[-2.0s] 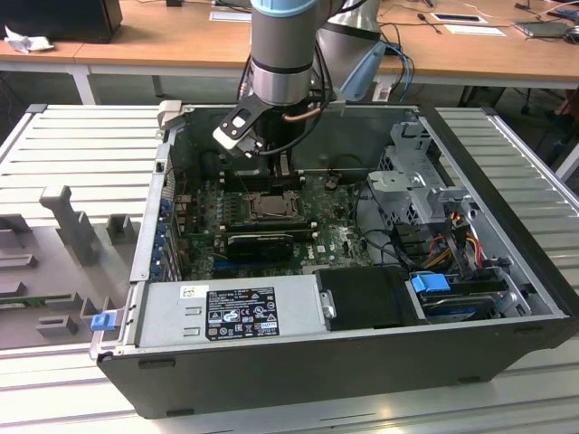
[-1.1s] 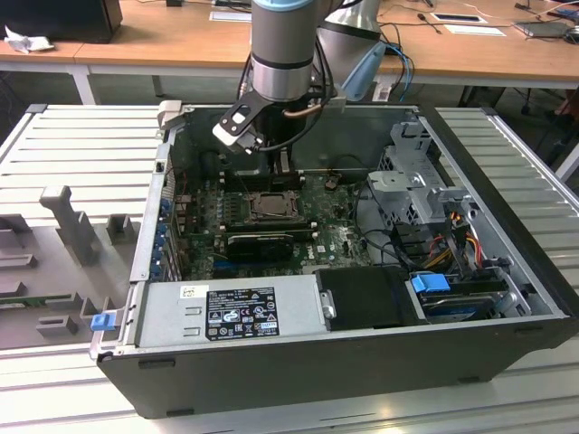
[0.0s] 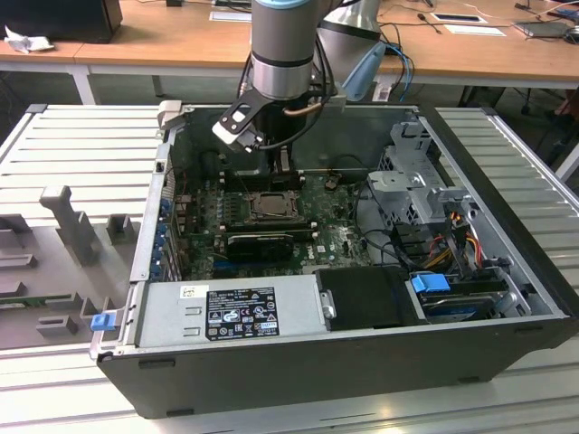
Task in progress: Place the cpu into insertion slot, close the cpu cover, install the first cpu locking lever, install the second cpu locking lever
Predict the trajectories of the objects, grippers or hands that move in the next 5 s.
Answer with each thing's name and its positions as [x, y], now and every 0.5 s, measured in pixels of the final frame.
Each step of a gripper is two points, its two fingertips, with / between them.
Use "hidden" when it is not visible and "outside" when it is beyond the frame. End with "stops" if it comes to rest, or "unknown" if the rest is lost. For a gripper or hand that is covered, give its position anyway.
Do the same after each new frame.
gripper: [276, 191]/[276, 190] [276, 190]/[276, 189] [276, 189]/[276, 188] [276, 186]/[276, 186] [277, 183]/[277, 182] [277, 178]/[277, 178] stops

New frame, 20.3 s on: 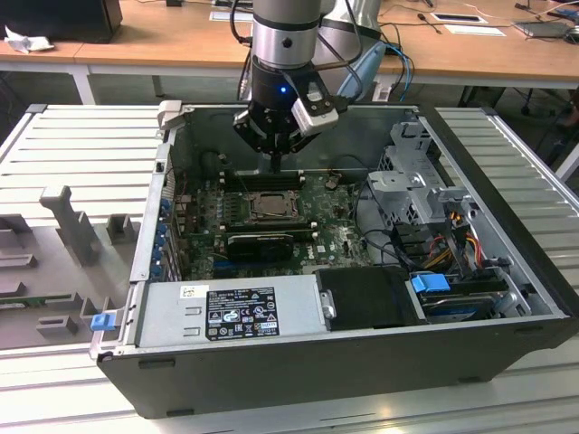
gripper: [275, 173]/[275, 173] [275, 173]/[275, 173] [274, 173]/[273, 173] [266, 173]/[266, 173] [258, 174]/[258, 174] [246, 175]/[246, 175] [241, 177]/[240, 177] [228, 180]/[227, 180] [226, 179]/[226, 179] [225, 175]/[225, 175] [225, 174]/[225, 174]

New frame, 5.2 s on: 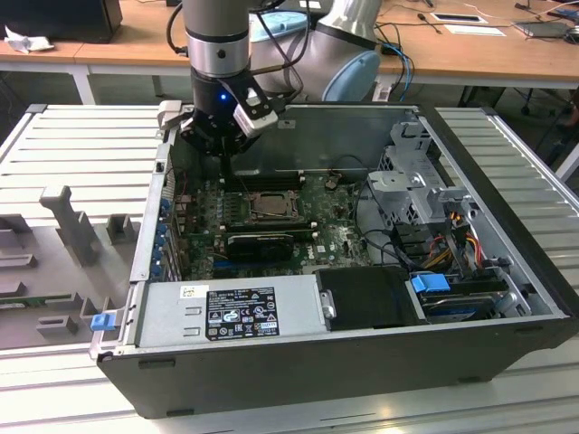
metal cpu locking lever: [242, 183] [243, 182] [244, 181] [245, 181] [246, 181] [248, 181] [249, 181] [253, 181] [257, 182] [262, 182] [264, 183]
gripper: [226, 173]/[226, 173] [231, 173]/[231, 173] [233, 173]/[233, 173] [237, 173]/[236, 173] [239, 173]/[239, 173] [242, 172]/[241, 173] [244, 172]/[243, 172] [246, 172]/[245, 172] stops

